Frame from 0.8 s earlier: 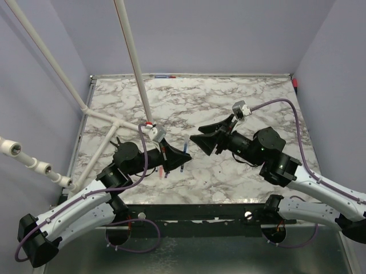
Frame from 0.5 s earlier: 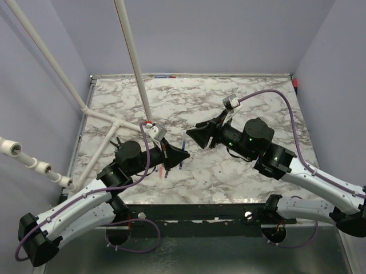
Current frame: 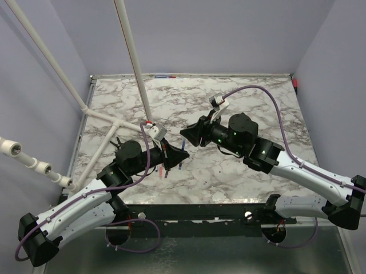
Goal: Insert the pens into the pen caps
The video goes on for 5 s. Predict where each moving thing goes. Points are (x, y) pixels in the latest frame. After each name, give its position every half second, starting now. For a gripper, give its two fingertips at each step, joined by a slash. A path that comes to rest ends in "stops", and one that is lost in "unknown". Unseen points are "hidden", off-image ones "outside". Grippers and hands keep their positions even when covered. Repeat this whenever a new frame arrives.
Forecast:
blue pen with clear cap: (182, 152) (182, 152) (182, 154) (185, 156) (187, 156) (188, 155) (187, 157) (187, 159) stops
robot's left gripper: (189, 153)/(189, 154) (188, 153)/(189, 153) (187, 154)/(188, 155) (191, 157)/(191, 157) (194, 157)/(194, 157) (194, 155)/(194, 156) (194, 155)/(194, 156) (193, 158)/(194, 158) (192, 161)/(192, 161) (195, 159)/(196, 159) (190, 163)/(190, 164)
robot's right gripper: (181, 131)/(186, 127) (180, 133)/(181, 132) (181, 136)/(181, 136) (185, 139)/(185, 138) (188, 139)/(189, 139) (189, 137)/(189, 137) (190, 137)/(190, 137) (192, 140)/(192, 140) (191, 144)/(192, 144) (193, 140)/(194, 140) (190, 144)/(190, 144)

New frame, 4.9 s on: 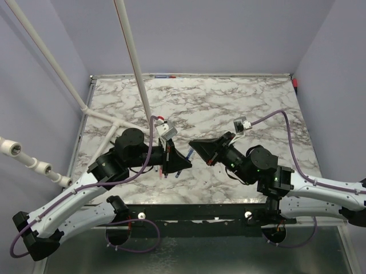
blue pen with clear cap: (185, 161) (182, 160) (179, 159) (177, 159) (177, 160) (177, 162) (178, 164) stops
robot's left gripper: (191, 162)/(192, 162) (189, 165)/(189, 165) (186, 161)/(186, 162) (182, 157)/(182, 157) (180, 162)/(181, 162) (178, 167)/(178, 167) (179, 164)/(181, 164) (177, 162)/(181, 163) (179, 146)/(190, 148) (180, 129)/(192, 133) (178, 133)/(189, 140)
robot's right gripper: (190, 143)/(190, 143) (188, 146)/(190, 145) (194, 131)/(199, 129) (203, 130)/(212, 126) (206, 148)/(215, 144) (207, 153)/(215, 149) (208, 154)/(216, 150) (210, 154)/(219, 150) (213, 157)/(224, 153) (212, 150)/(231, 143) (231, 131)/(248, 133)

